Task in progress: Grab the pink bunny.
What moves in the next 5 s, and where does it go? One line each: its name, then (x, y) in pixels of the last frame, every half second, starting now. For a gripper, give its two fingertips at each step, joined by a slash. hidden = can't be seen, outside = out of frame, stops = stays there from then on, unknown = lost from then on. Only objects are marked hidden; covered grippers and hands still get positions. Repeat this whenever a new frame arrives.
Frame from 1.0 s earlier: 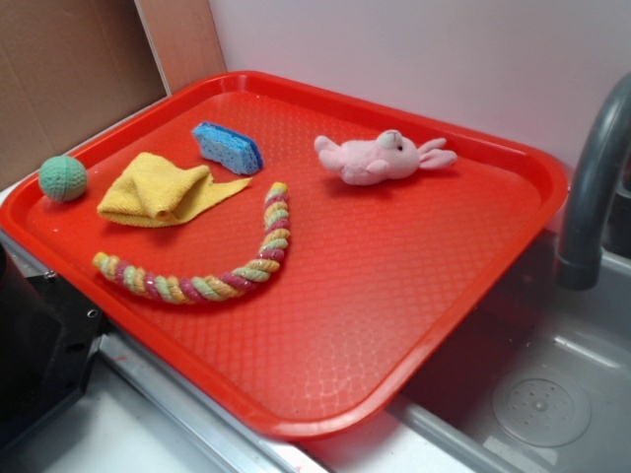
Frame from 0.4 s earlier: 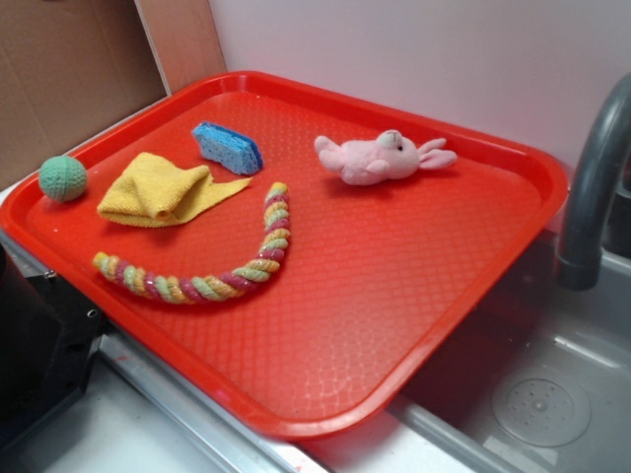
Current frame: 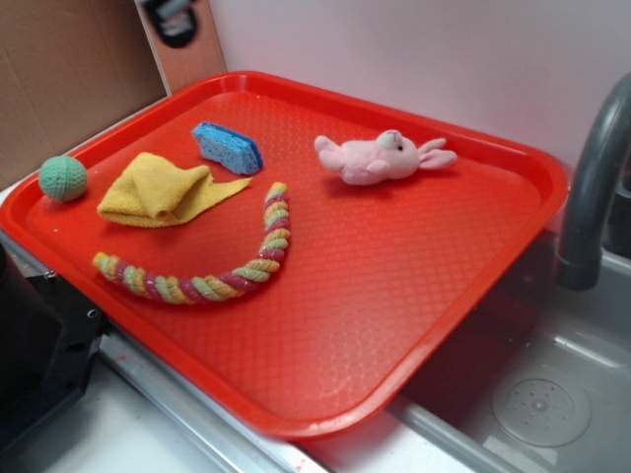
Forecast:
pink plush bunny: (379, 159) (379, 159) (379, 159) (377, 150) (369, 151) (369, 157) (369, 158) (369, 158) (373, 164) (346, 149) (190, 44)
black robot gripper: (179, 41)/(138, 0) (298, 110)/(243, 31) (361, 196)/(307, 117) (366, 199)/(317, 131) (343, 174)/(297, 112) (308, 104)/(258, 38) (328, 86)/(276, 30) (348, 124)/(296, 65) (363, 183)/(315, 120) (349, 203)/(307, 145) (218, 76)/(176, 41)

